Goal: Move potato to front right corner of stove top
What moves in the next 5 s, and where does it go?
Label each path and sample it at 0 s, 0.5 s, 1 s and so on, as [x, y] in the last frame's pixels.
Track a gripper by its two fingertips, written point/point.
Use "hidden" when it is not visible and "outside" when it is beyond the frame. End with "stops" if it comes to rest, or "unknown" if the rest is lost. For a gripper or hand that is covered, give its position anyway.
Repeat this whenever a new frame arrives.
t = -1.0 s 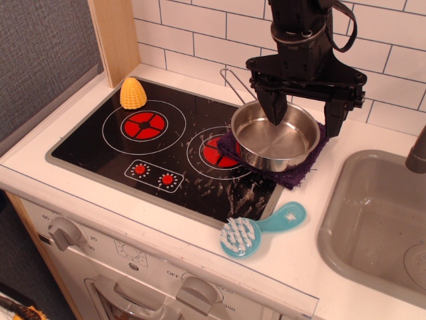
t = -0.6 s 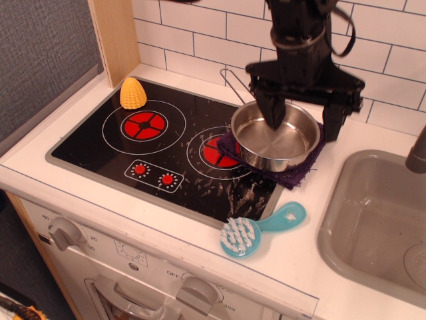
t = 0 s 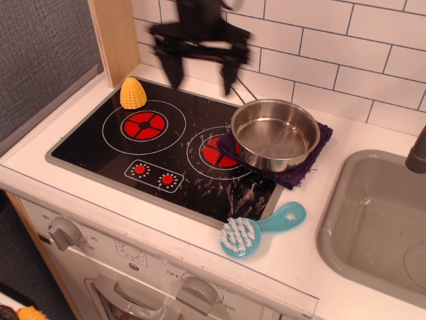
yellow toy corn: [133, 95] [133, 95] [133, 95] [133, 95] [143, 97] [169, 72] [206, 122] [222, 160] [234, 183] [236, 192] [244, 194]
black robot gripper: [176, 89]/[228, 94] [129, 78]/[176, 82] [109, 85]/[152, 89] [115, 103]/[151, 105] [130, 109]/[158, 111] [151, 82]/[188, 86] [186, 130]/[225, 135] [203, 168]/[241, 176] [217, 192]/[254, 199] [219, 196]/[263, 206] [240, 178]/[295, 195]

